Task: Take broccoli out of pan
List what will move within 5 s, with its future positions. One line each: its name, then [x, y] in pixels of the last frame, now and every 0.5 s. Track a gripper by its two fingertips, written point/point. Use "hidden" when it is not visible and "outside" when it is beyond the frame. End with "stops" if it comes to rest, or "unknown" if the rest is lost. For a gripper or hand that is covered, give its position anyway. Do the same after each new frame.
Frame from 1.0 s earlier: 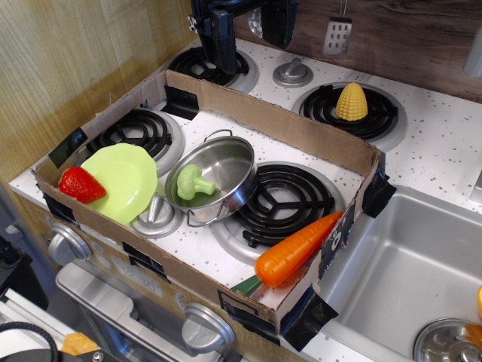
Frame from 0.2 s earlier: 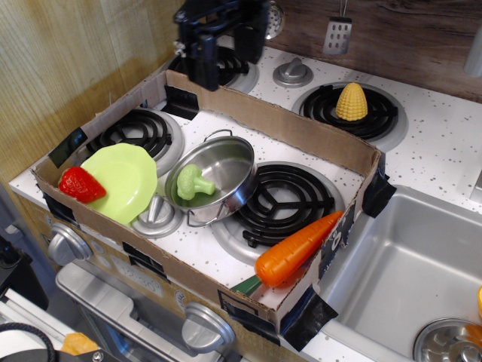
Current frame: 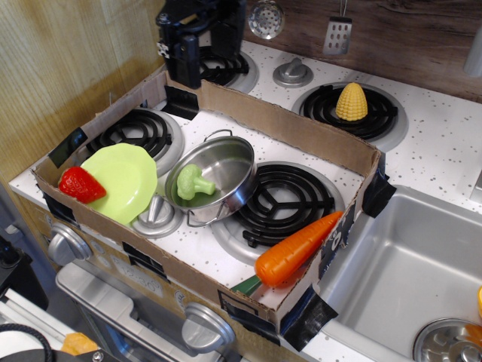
green toy broccoli: [194, 183] [194, 183] [194, 183] [194, 183] [194, 183] [193, 181] [191, 178] [191, 149] [191, 121] [200, 80] [200, 94]
black robot gripper: [191, 86]/[227, 57] [176, 114]/[208, 82] [178, 161]/[205, 124] [186, 179]/[210, 140] [191, 192]/[212, 152] [191, 199]/[212, 161] [192, 202]/[212, 167] [190, 174]/[208, 144] [188, 146]/[204, 121] [193, 105]/[219, 84] [195, 118]/[219, 96]

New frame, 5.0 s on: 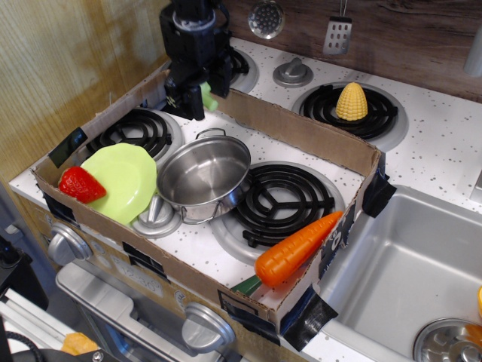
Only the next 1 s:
green toy broccoli: [200, 94] [205, 105] [203, 118]
black robot gripper: [195, 118]/[219, 96] [200, 128]/[224, 105] [193, 132]/[222, 103]

